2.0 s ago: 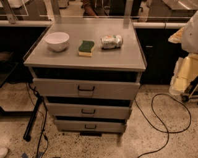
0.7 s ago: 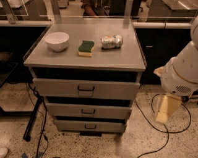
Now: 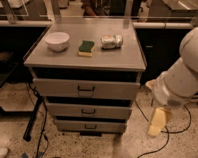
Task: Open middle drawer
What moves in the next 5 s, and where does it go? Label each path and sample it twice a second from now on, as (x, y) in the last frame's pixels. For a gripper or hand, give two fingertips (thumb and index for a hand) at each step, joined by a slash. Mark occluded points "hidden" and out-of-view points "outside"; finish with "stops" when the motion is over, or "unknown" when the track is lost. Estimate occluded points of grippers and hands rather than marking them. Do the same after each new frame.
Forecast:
robot gripper: (151, 135)/(146, 84) (143, 143)/(139, 93) (135, 151)/(132, 102) (124, 152)/(126, 106) (119, 151)/(123, 107) (114, 153)/(118, 111) (105, 152)/(110, 115) (105, 152)/(111, 116) (106, 148)/(113, 115) (107, 143)/(115, 112) (107, 138)/(115, 108)

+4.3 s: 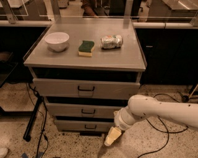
gray drawer with black handle: (88, 110) (88, 110) (88, 110) (88, 110) (88, 110) (88, 110) (88, 110) (88, 111) (88, 113) (88, 115) (88, 116)
robot gripper: (107, 144)/(114, 113) (107, 139)/(115, 110) (107, 134)/(115, 106) (106, 131)/(115, 104) (106, 131)/(114, 105) (106, 129)/(114, 104) (105, 129)/(113, 104) (106, 132)/(112, 106) (108, 136)/(113, 108) (111, 140)/(114, 111) (113, 143)/(116, 114)

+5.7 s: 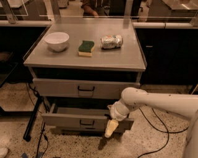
robot gripper: (107, 136)/(108, 107) (107, 137)/(109, 108) (109, 138)/(110, 109) (110, 139)/(112, 111) (111, 140)/(113, 112) (114, 143)/(115, 115) (119, 149)/(119, 120) (120, 148)/(120, 119) (123, 144)/(126, 114) (121, 144)/(124, 114) (117, 144)/(119, 114)
human hand: (98, 16)/(97, 18) (105, 10)/(105, 14) (108, 9)/(107, 13) stops

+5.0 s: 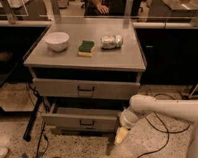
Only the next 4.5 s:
gray drawer with black handle: (88, 116) (88, 116) (88, 116) (88, 117) (88, 118) (87, 120) (87, 123) (86, 125) (86, 127) (86, 128)
robot gripper: (117, 144)/(119, 114) (115, 143)/(117, 114) (113, 142)/(114, 114) (114, 144)/(115, 115) (114, 145)/(115, 117) (119, 150)/(118, 121) (123, 156)/(122, 126) (130, 157)/(127, 131) (136, 157)/(131, 136) (140, 157)/(134, 140)

